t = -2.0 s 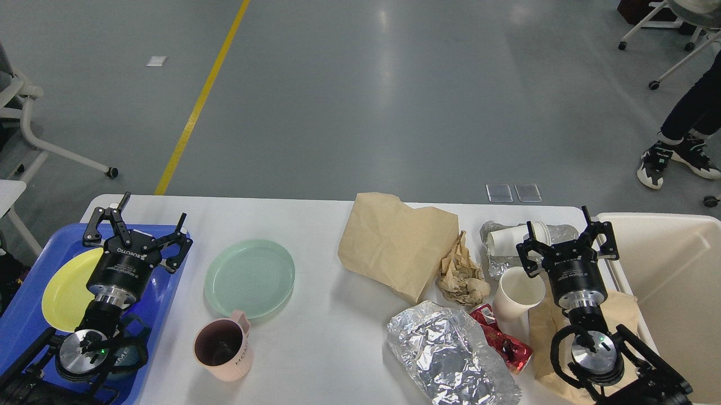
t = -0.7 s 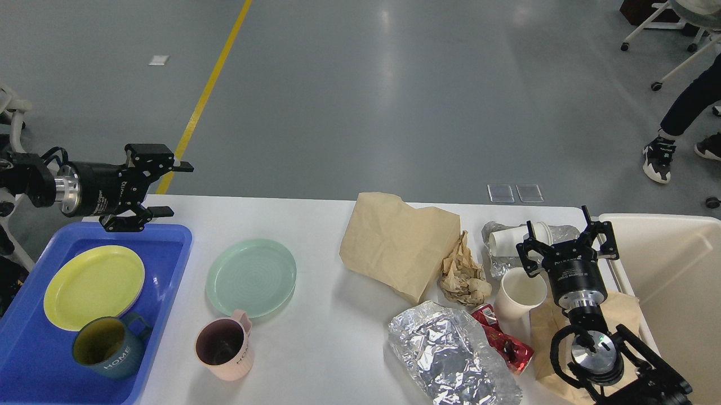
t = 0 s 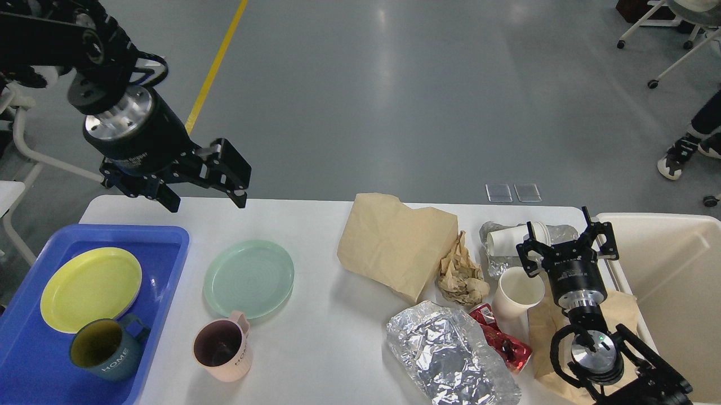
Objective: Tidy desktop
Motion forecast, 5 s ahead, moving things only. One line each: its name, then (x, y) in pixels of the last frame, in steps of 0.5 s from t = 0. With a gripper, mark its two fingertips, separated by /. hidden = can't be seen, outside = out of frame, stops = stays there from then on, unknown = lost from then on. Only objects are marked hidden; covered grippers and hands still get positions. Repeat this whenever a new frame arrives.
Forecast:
robot's left gripper: (244, 206)/(182, 207) (238, 232)/(167, 229) (221, 299)/(163, 310) (224, 342)/(172, 352) (231, 344)/(183, 353) (203, 324)/(153, 338) (199, 299)/(144, 313) (209, 246)/(134, 250) (180, 287)/(118, 296) (181, 335)/(129, 350) (204, 340)/(156, 356)

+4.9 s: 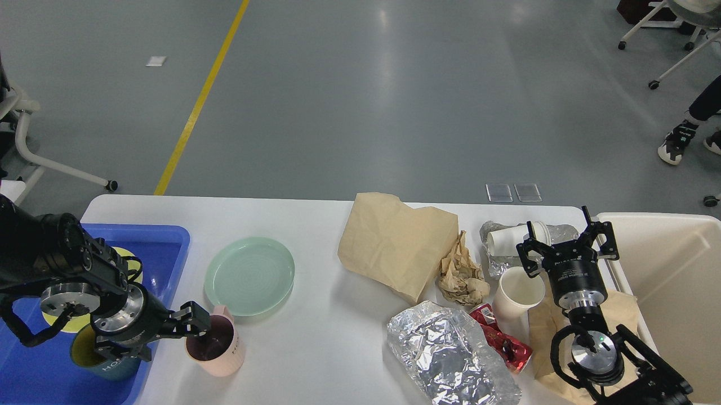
pink mug: (215, 343) (215, 343) (215, 343) (215, 343) (216, 349) (200, 326) (179, 270) (127, 255) (29, 267) (21, 299) (23, 332)
robot's left gripper: (202, 338)/(152, 354) (207, 337)/(162, 351) (212, 347)/(185, 355) (202, 354)/(194, 356) (197, 360)/(197, 360) (175, 338)/(175, 338) (152, 276)/(152, 276) (96, 267)/(95, 267) outside outside outside

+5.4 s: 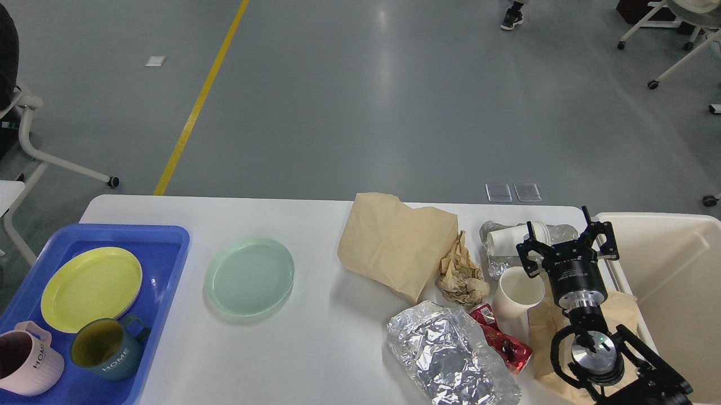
robot's left gripper: outside outside (31, 277)/outside (145, 210)/(85, 220) (199, 221)/(134, 226) (206, 242)/(147, 253) (217, 267)/(181, 297) (206, 285)/(173, 321) (222, 295)/(196, 327) (219, 303)/(207, 318) (218, 314)/(215, 318)

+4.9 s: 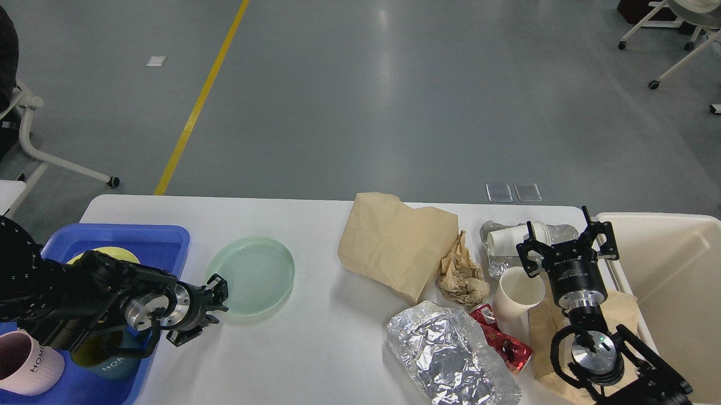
pale green plate: (250, 278) (246, 285) (240, 280) (205, 228) (174, 207) (138, 226) (102, 252) (65, 279) (81, 288) (88, 290) (88, 290)
robot's left gripper: (219, 310)/(215, 317) (216, 319)/(216, 319) (209, 321)/(209, 321) (149, 249)/(149, 249) (129, 239)/(129, 239) (38, 270)/(38, 270) (14, 335)/(14, 335) (17, 317)/(17, 317) (43, 309)/(22, 331) (68, 269)/(34, 310) (93, 182)/(99, 227)

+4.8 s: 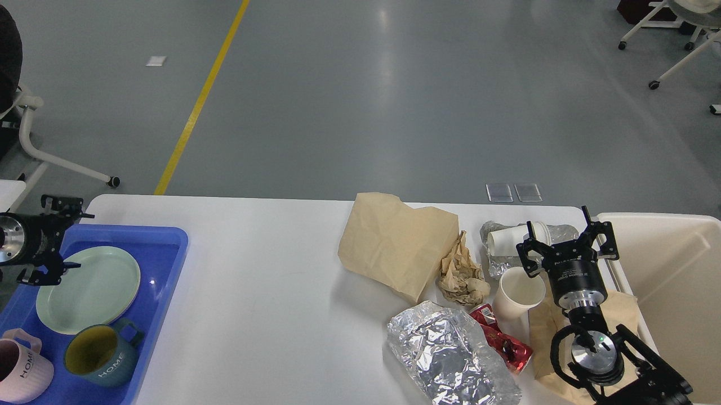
robot's left gripper: (86, 214)/(75, 260) (101, 146)/(141, 181) (109, 163)/(156, 193) (109, 161)/(159, 189) (118, 170)/(165, 193) (131, 195)/(179, 213) stops
robot's right gripper: (579, 204)/(529, 218) (579, 204)/(529, 218) (579, 203)/(529, 218) (579, 203)/(529, 218) (579, 203)/(529, 217) (579, 204)/(529, 218) (579, 204)/(529, 218) (579, 204)/(529, 218) (580, 203)/(530, 217) (661, 182)/(603, 196) (619, 180)/(566, 199)

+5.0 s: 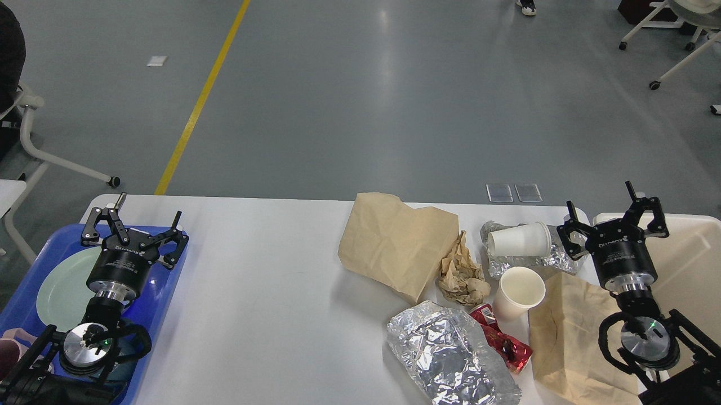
robot's right gripper: (621, 179)/(568, 198) (601, 178)/(551, 198) (571, 163)/(527, 189) (519, 152)/(520, 191) (477, 176)/(517, 197) (456, 227)/(514, 233) (466, 222)/(525, 226) (519, 252)/(582, 256) (548, 287)/(607, 297) (561, 312)/(617, 326) (544, 329)/(595, 343)

